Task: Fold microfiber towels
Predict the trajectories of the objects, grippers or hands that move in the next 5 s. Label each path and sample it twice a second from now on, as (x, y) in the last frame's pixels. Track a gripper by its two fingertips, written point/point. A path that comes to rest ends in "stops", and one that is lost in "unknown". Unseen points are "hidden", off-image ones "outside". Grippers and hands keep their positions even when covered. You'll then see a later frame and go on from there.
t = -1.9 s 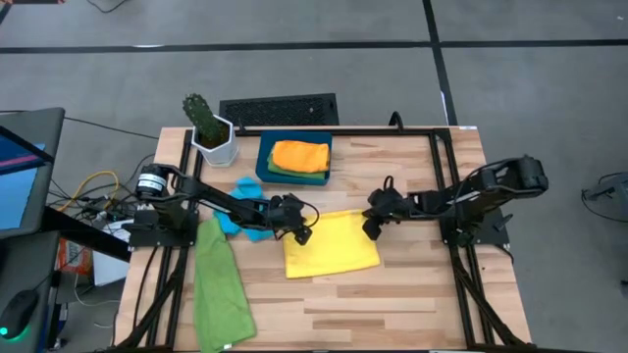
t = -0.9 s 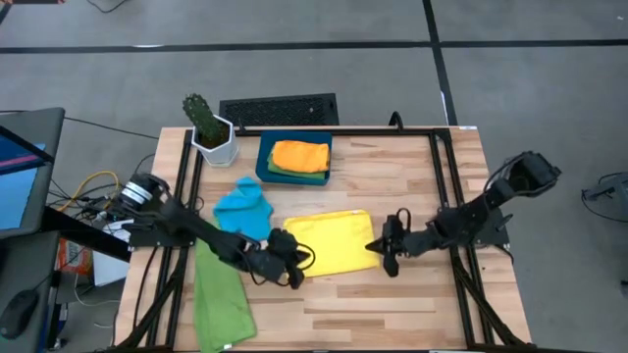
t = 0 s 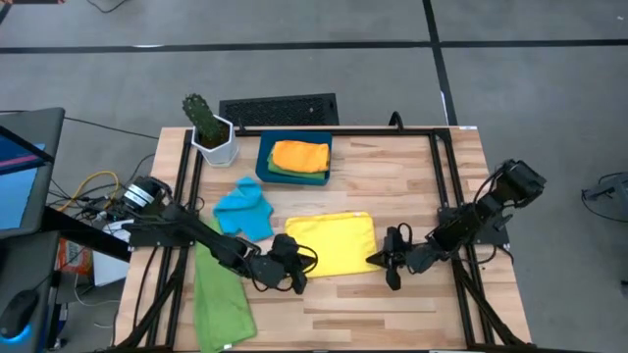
robot's left gripper: (316, 261)/(316, 261) (306, 272)/(306, 272) (306, 272)/(306, 272) (305, 272)/(305, 272) (309, 268)/(309, 268) (306, 273)/(306, 273) (306, 274)/(306, 274) (299, 250)/(299, 250) (297, 223)/(297, 223) (295, 209)/(295, 209) (312, 206)/(312, 206)
robot's right gripper: (366, 261)/(366, 260) (370, 266)/(370, 266) (357, 266)/(357, 265) (353, 266)/(353, 266) (355, 263)/(355, 262) (364, 274)/(365, 272) (368, 272)/(368, 270) (373, 248)/(373, 247) (374, 225)/(374, 225) (374, 228)/(374, 227) (395, 273)/(394, 269)

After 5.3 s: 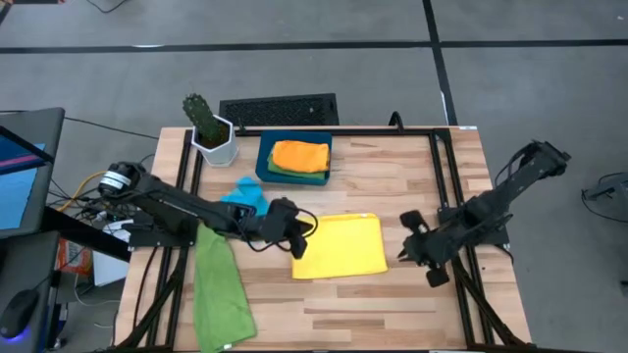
yellow microfiber towel: (338, 246) (338, 246) (338, 246) (339, 247) (340, 248) (335, 250) (327, 252) (320, 250) (318, 251) stops
robot's left gripper: (313, 227)/(313, 227) (306, 247)/(306, 247) (310, 262)/(310, 262) (312, 261)/(312, 261) (312, 259)/(312, 259) (321, 265)/(321, 265) (317, 271)/(317, 271) (321, 276)/(321, 276) (319, 279)/(319, 279) (324, 291)/(324, 291) (312, 285)/(312, 285)
robot's right gripper: (401, 261)/(399, 257) (395, 275)/(393, 271) (385, 271)/(384, 265) (386, 273)/(384, 264) (387, 267)/(387, 265) (370, 272)/(370, 270) (345, 276)/(345, 275) (333, 271)/(333, 270) (331, 270)/(330, 268) (330, 270)/(329, 268) (329, 277)/(329, 275)

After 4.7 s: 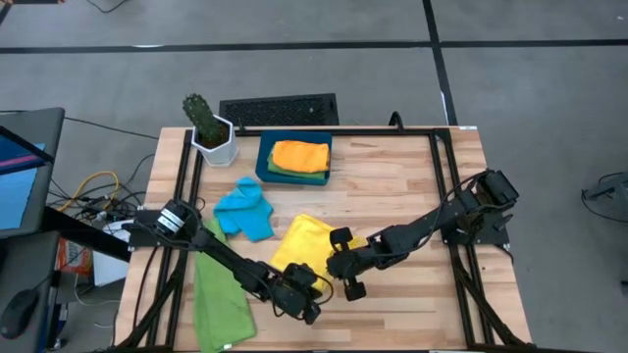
robot's left gripper: (322, 294)/(322, 294) (301, 281)/(301, 281) (304, 282)/(304, 282) (303, 278)/(303, 278) (294, 272)/(294, 272) (294, 272)/(294, 272) (300, 269)/(300, 269) stops
robot's right gripper: (328, 271)/(328, 269) (327, 277)/(326, 276) (317, 284)/(316, 282) (311, 275)/(310, 273) (309, 275)/(308, 273) (310, 276)/(308, 271) (319, 252)/(316, 241) (323, 246)/(319, 234) (323, 247)/(320, 239) (326, 241)/(326, 240) (328, 241)/(327, 238)

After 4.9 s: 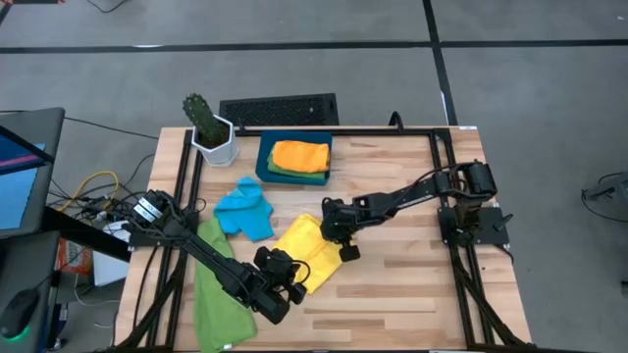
robot's left gripper: (300, 265)/(300, 265) (295, 260)/(295, 260) (284, 254)/(284, 254) (284, 256)/(284, 256) (287, 255)/(287, 255) (312, 271)/(312, 271) (314, 280)/(314, 280) (311, 286)/(311, 286) (305, 276)/(305, 276) (305, 283)/(305, 283) (306, 284)/(306, 284)
robot's right gripper: (329, 240)/(328, 238) (324, 237)/(322, 229) (307, 272)/(306, 266) (302, 279)/(301, 274) (302, 275)/(301, 271) (321, 252)/(320, 247) (329, 248)/(328, 244) (326, 253)/(326, 249) (321, 245)/(321, 242) (322, 271)/(322, 268) (321, 274)/(320, 271)

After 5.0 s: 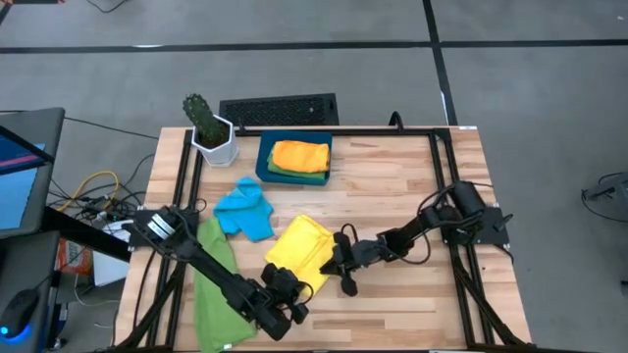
robot's left gripper: (306, 284)/(306, 284) (306, 274)/(306, 274) (300, 281)/(300, 281) (300, 279)/(300, 279) (298, 274)/(298, 274) (273, 260)/(273, 260) (271, 263)/(273, 264) (271, 264)/(273, 264) (270, 263)/(272, 263) (268, 261)/(270, 261) (260, 258)/(262, 259)
robot's right gripper: (321, 274)/(320, 271) (321, 274)/(320, 270) (316, 282)/(315, 278) (308, 297)/(307, 293) (309, 296)/(308, 292) (312, 279)/(311, 275) (297, 284)/(296, 280) (291, 278)/(290, 274) (284, 269)/(284, 265) (295, 284)/(294, 280) (291, 285)/(290, 281)

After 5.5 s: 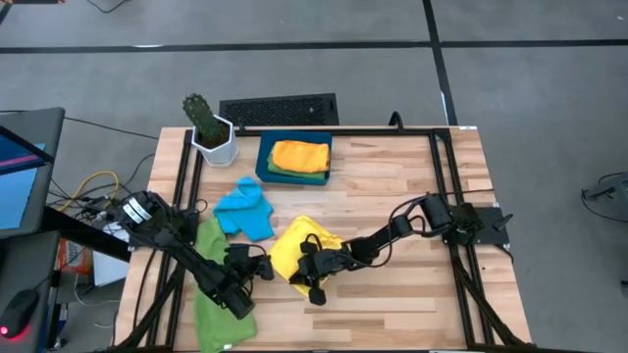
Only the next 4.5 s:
yellow microfiber towel: (308, 256) (311, 257) (312, 257) (316, 261) (321, 263) (325, 263) (328, 264) (330, 267) (332, 284) (332, 284)
robot's left gripper: (264, 255)/(270, 256) (271, 263)/(277, 265) (276, 264)/(277, 264) (287, 268)/(288, 268) (313, 271)/(314, 272) (315, 278)/(315, 278) (317, 277)/(317, 278) (323, 281)/(323, 282) (328, 291)/(329, 301) (316, 283)/(320, 292)
robot's right gripper: (292, 286)/(291, 282) (291, 284)/(291, 281) (304, 281)/(304, 277) (324, 266)/(324, 264) (324, 265)/(324, 265) (323, 260)/(323, 259) (323, 260)/(323, 259) (331, 276)/(331, 275) stops

